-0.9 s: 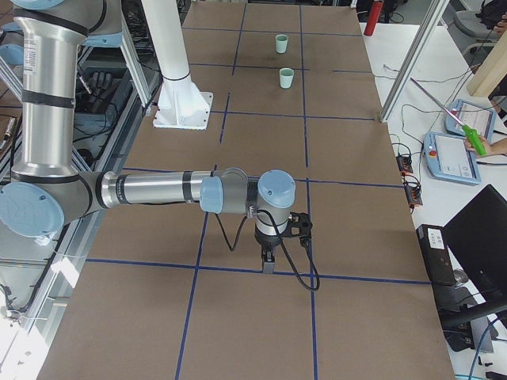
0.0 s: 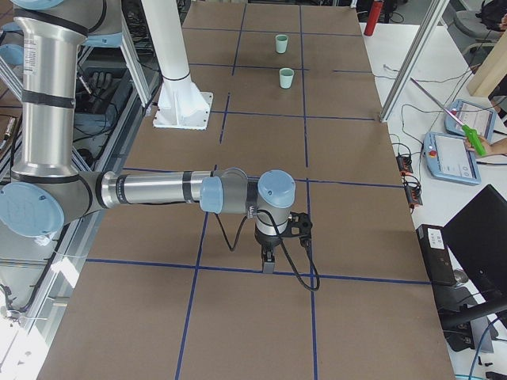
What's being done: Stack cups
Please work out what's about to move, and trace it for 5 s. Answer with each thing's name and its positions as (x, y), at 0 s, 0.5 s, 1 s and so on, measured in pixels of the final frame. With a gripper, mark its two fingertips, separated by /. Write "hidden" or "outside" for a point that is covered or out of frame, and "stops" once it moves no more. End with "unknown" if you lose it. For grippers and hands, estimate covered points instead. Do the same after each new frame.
light green cup: (281, 44) (281, 44) (281, 44) (281, 44) (281, 44) (284, 34) (287, 25) (287, 37) (288, 48) (288, 54) (289, 61)
right gripper: outside outside (285, 30)/(285, 26) (283, 35)/(283, 31) (280, 40)/(280, 37) (283, 31)/(283, 28) (286, 23)/(286, 20) (286, 34)/(286, 31) (286, 44)/(286, 41) (287, 50)/(287, 48) (288, 57)/(288, 54)

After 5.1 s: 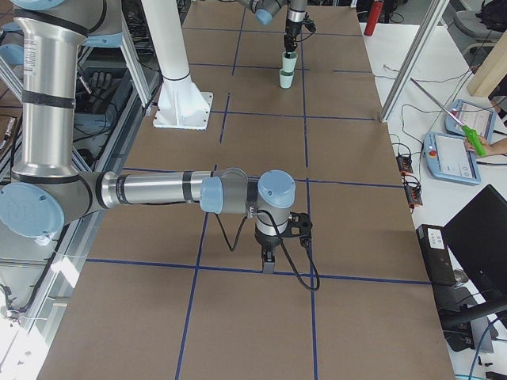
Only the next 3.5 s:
light green cup: (289, 63) (287, 74) stops
right gripper: (288, 59)/(288, 56) (286, 64)/(287, 60) (292, 44)/(292, 41) (298, 23)/(298, 20) (301, 12)/(301, 9) outside outside outside

